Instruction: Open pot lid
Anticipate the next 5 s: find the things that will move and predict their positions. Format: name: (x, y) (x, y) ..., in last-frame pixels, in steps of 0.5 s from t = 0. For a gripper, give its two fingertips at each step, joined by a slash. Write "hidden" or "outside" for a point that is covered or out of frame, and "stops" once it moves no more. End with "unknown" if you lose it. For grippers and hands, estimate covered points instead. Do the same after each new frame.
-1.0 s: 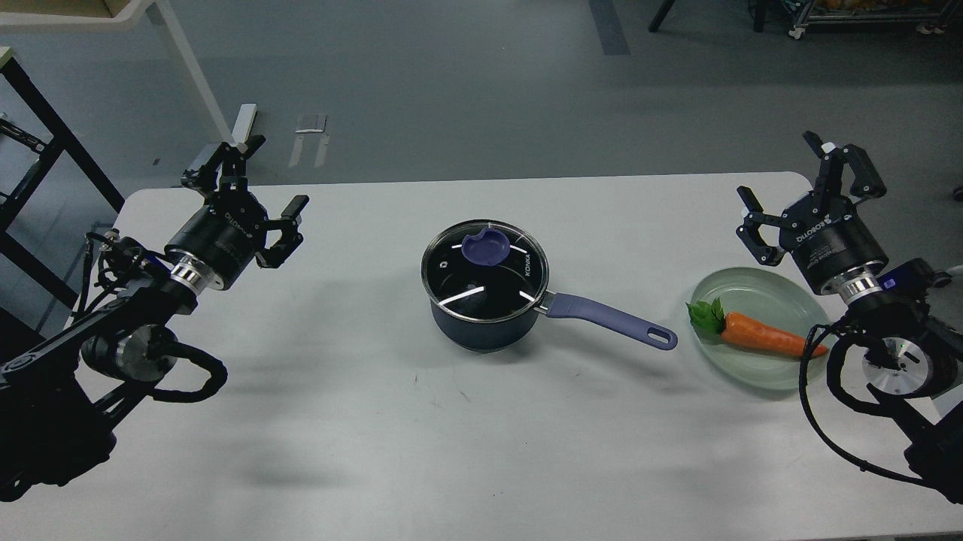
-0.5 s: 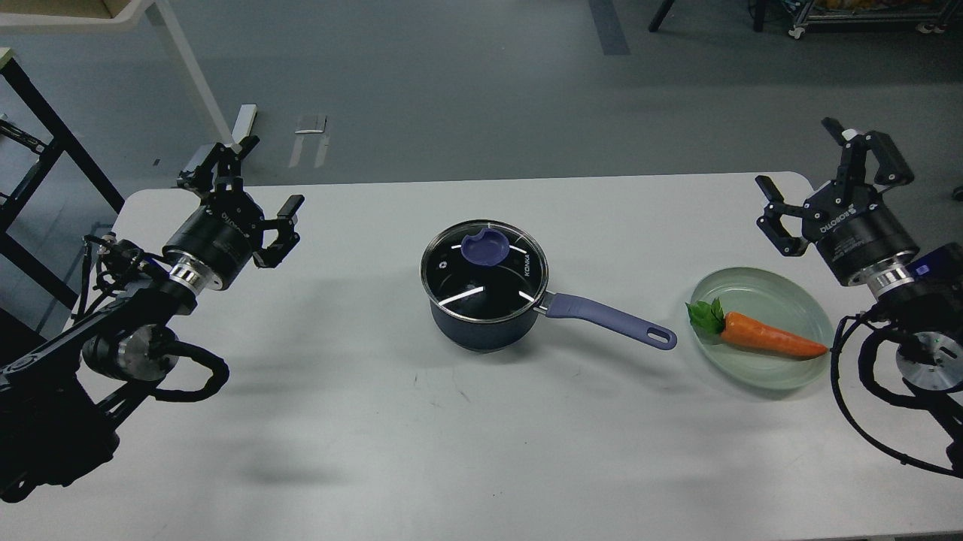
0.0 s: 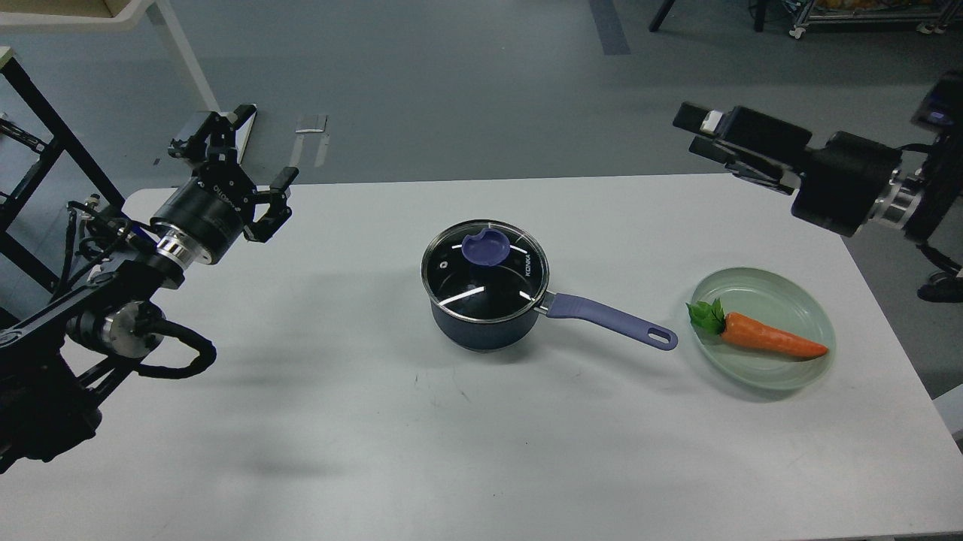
robot's left gripper: (252, 111)/(293, 168) (244, 99)/(284, 157) (245, 95)/(287, 154) (246, 97)/(287, 155) (246, 96)/(287, 155) (247, 96)/(288, 154) (246, 96)/(287, 154) (331, 101)/(335, 149) (472, 215)/(435, 177) (504, 250)/(474, 200) (513, 263)/(482, 214)
robot's right gripper: (698, 95)/(705, 130) (612, 289)/(644, 247) (612, 345)/(638, 301) (599, 346)/(620, 308) (590, 340)/(605, 313) (597, 333)/(611, 311) stops

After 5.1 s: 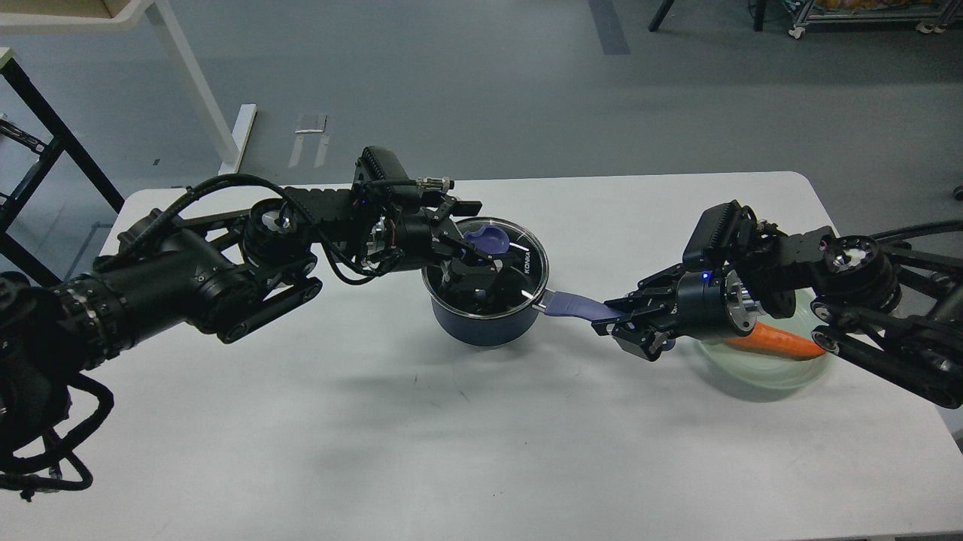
glass lid with blue knob: (486, 266) (484, 268) (486, 266) (407, 233) (289, 265) (246, 318) (242, 341) (238, 352) stops
dark blue saucepan: (501, 289) (498, 292) (498, 293) (503, 290) (505, 289) (509, 289) (513, 290) (513, 292) (513, 292) (519, 298) (519, 298)
robot's left gripper: (512, 262)/(481, 214) (510, 275)/(480, 230) (510, 261)/(495, 238) (422, 219)/(405, 194) (277, 264)/(255, 243) (268, 300)/(243, 280) (263, 327)/(236, 305) (254, 337)/(220, 310) (263, 285)/(219, 260) (256, 182)/(228, 209) (241, 105)/(244, 159)
robot's right gripper: (597, 328)/(606, 311) (594, 329)/(604, 312) (593, 329)/(602, 313) (599, 328)/(608, 312) (601, 327)/(611, 311) (604, 327)/(614, 310) (610, 328)/(620, 311) (610, 330)/(620, 314) (610, 331)/(621, 312) (625, 341)/(652, 295) (665, 168)/(697, 166)

